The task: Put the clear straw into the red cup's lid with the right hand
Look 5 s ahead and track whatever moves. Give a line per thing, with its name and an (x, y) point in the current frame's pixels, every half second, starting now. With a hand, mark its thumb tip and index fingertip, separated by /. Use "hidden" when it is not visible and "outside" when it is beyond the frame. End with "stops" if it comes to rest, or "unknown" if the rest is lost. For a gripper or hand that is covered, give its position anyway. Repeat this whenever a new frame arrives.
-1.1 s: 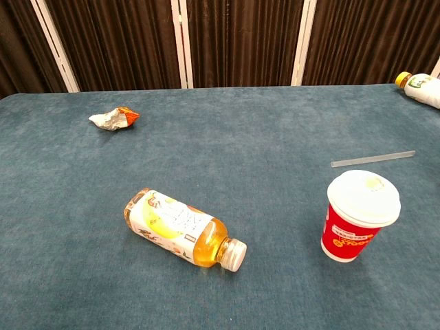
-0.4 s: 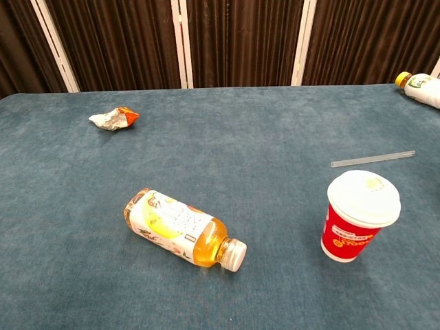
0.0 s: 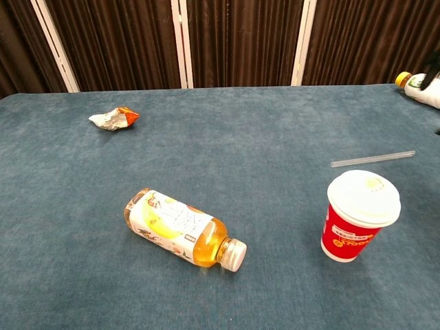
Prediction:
clear plastic straw: (373, 159) (373, 159) (373, 159) (373, 159) (373, 159) (371, 163) (364, 156) (360, 98) (383, 49) (409, 30) (405, 55)
right robot hand: (436, 133)/(422, 89) (377, 153)/(373, 130) (358, 159)/(356, 144) (352, 160)/(350, 151) (355, 164)/(352, 156) (356, 168)/(352, 159) (345, 156)/(344, 149) (344, 84)/(348, 78) (382, 27)/(382, 23) (423, 0)/(414, 0) (430, 2)/(402, 1)

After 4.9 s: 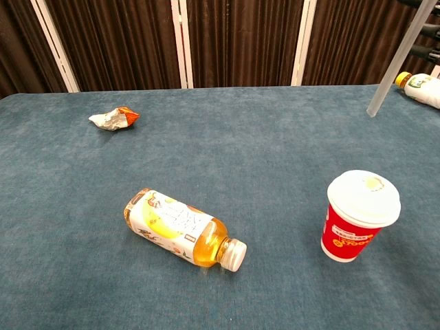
clear plastic straw: (403, 53) (416, 65) (415, 85) (406, 98) (399, 93) (400, 99) (405, 98) (408, 102) (406, 110) (379, 169) (373, 187)
right robot hand: (428, 0)/(399, 0) (439, 11)/(417, 5) (439, 35)/(412, 28) (434, 44)/(398, 50) (412, 60)/(380, 64) (410, 72)/(382, 74) (420, 65)/(390, 67) (422, 70)/(392, 71) (417, 81)/(387, 80) (409, 89)/(385, 83) (417, 73)/(395, 68)

